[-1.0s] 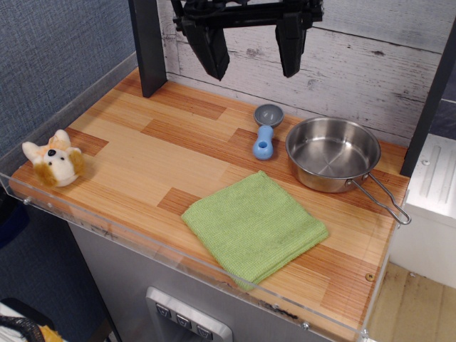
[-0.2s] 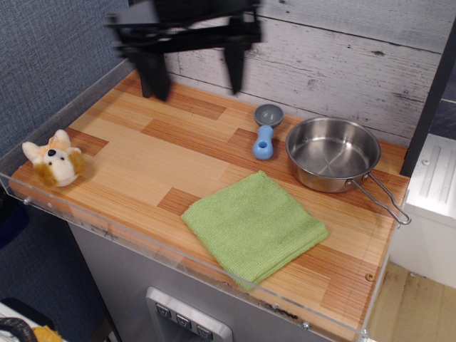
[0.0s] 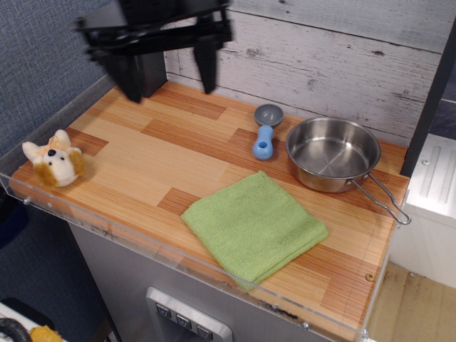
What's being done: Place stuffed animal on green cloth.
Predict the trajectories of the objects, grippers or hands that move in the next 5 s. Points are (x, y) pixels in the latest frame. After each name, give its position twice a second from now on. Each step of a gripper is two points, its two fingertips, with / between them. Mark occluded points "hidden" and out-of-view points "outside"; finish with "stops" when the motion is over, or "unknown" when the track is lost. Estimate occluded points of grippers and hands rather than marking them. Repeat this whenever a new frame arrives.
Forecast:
white and brown plush dog: (55, 160) (55, 160) (55, 160) (55, 160) (55, 160) (55, 161) (68, 161) (118, 103) (181, 65) (235, 110) (255, 168)
black robot gripper: (137, 102)/(209, 93) (62, 126)/(131, 109) (33, 146)/(95, 131) (30, 163)/(88, 152) (34, 173)/(86, 165) (35, 176)/(79, 169) (53, 173)/(88, 167) (101, 115)/(137, 110) (162, 76)/(202, 71) (216, 120)/(258, 120) (238, 175)/(280, 181)

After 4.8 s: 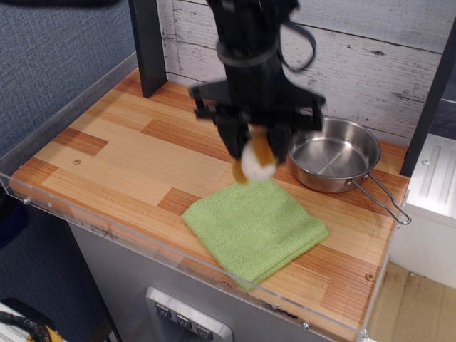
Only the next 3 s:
white and brown plush dog: (255, 151) (256, 194) (251, 219) stops
green cloth: (254, 228) (254, 228) (254, 228) (246, 229) stops
black robot gripper: (237, 159)/(280, 163) (239, 200)/(279, 208) (235, 224)/(274, 234) (220, 235)/(272, 246) (218, 205)/(279, 216) (218, 162)/(287, 173) (217, 133)/(292, 143)

